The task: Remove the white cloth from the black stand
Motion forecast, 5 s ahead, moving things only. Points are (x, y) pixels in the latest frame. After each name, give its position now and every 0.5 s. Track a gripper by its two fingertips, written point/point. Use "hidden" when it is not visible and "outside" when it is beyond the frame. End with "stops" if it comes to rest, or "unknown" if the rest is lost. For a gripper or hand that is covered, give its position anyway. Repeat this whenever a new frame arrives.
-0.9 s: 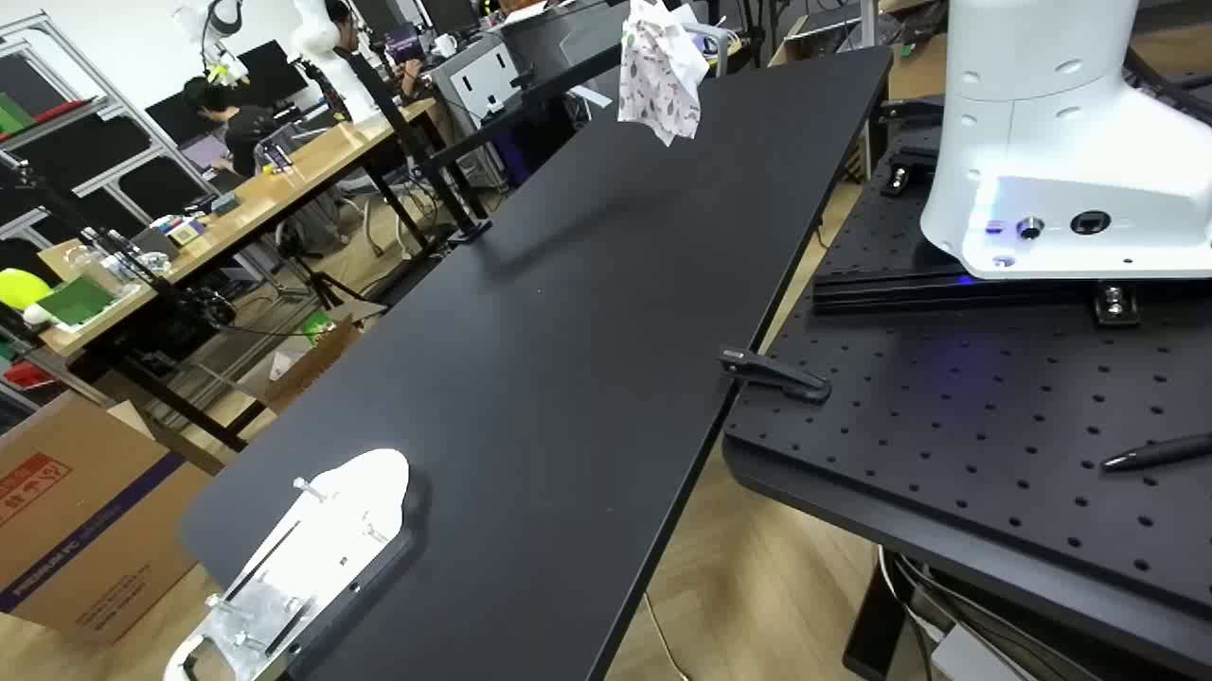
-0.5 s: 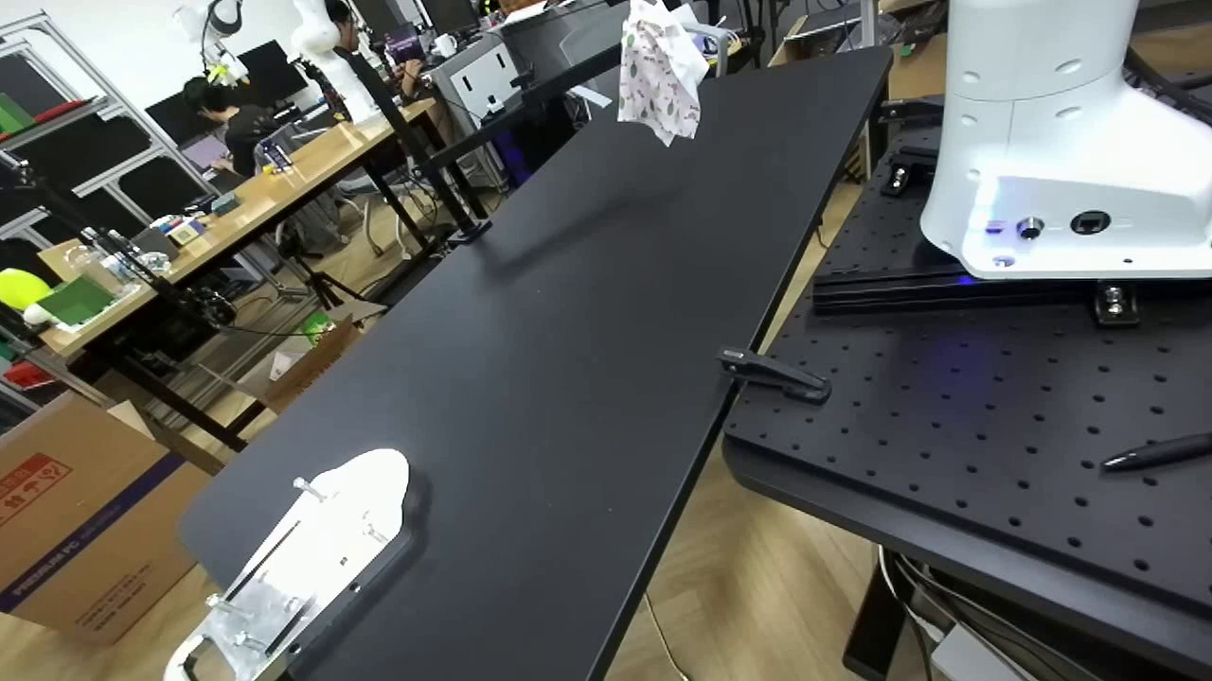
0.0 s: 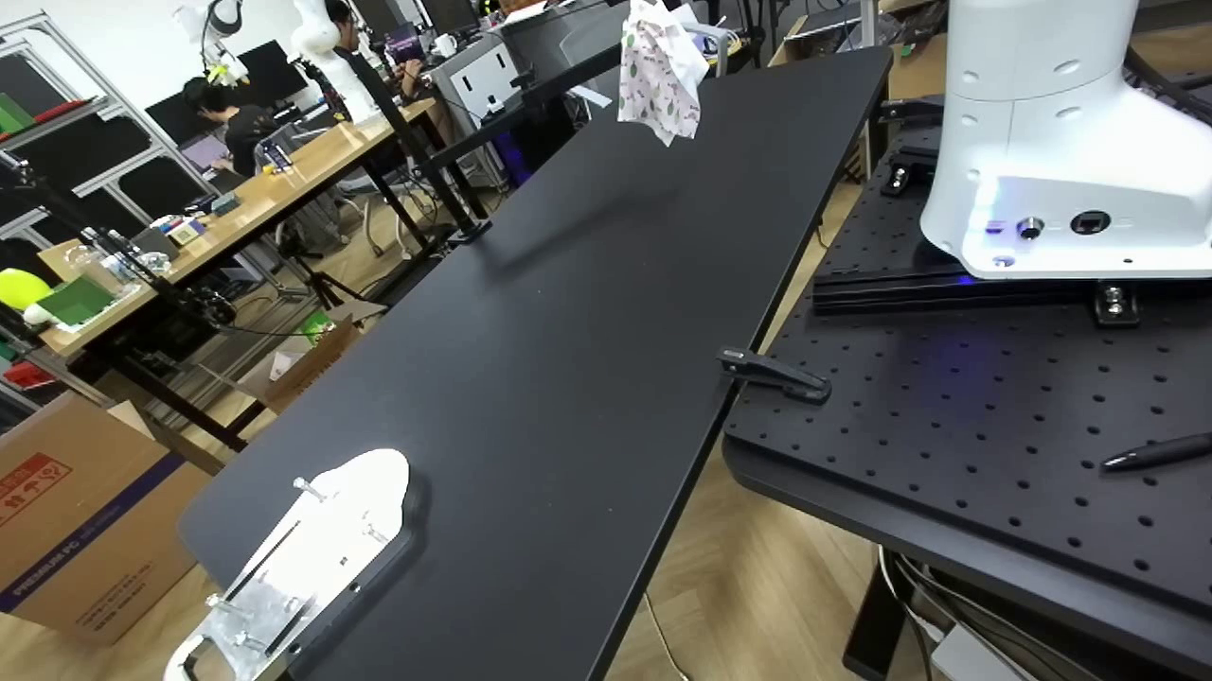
white patterned cloth: (661, 72) (661, 72) (661, 72) (661, 72) (661, 72) (661, 73) (661, 74) (661, 74) (638, 107) (608, 159) (626, 187)
black robot gripper: outside outside outside outside outside outside (631, 25)/(672, 9) (622, 19)/(634, 13) (571, 27)/(579, 21) (563, 70)/(572, 64) (570, 104)/(590, 92)

